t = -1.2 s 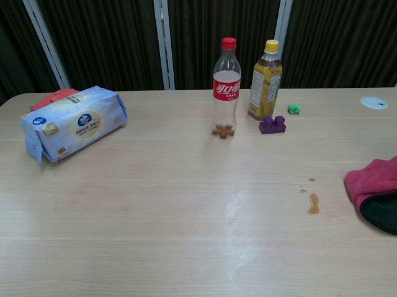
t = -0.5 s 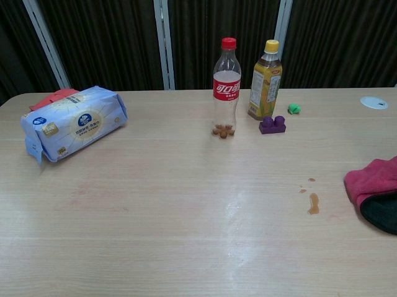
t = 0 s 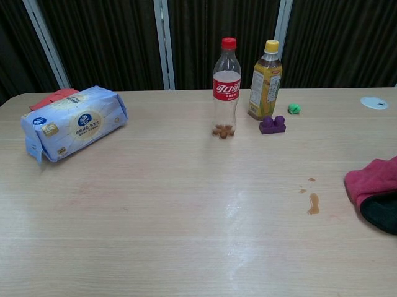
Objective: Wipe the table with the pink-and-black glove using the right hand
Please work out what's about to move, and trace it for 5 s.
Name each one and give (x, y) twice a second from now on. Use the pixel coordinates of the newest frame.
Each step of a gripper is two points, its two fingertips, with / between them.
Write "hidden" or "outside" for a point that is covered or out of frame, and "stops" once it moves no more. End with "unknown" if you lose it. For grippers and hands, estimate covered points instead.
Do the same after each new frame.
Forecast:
pink-and-black glove: (383, 193) (383, 193) (383, 192) (379, 187) (372, 183) (313, 194) (284, 202) (330, 184) (331, 178) (299, 189) (326, 173)
right gripper: outside (393, 150)/(396, 213) (385, 161)/(396, 221) (374, 163)/(389, 211) (366, 164)/(380, 194) (304, 171)/(321, 204) (274, 180)/(293, 214) (321, 164)/(337, 194) (322, 158)/(337, 188) (289, 168)/(303, 199) (319, 152)/(333, 182)

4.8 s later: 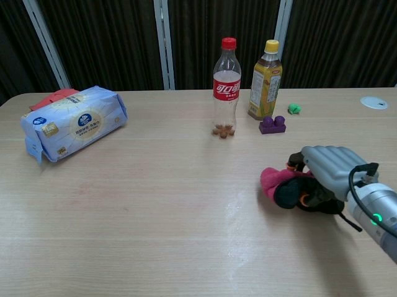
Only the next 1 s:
pink-and-black glove: (298, 189) (368, 147) (360, 171)
right gripper: (288, 168)/(302, 199) (365, 127)/(379, 156) (380, 105)/(396, 170)

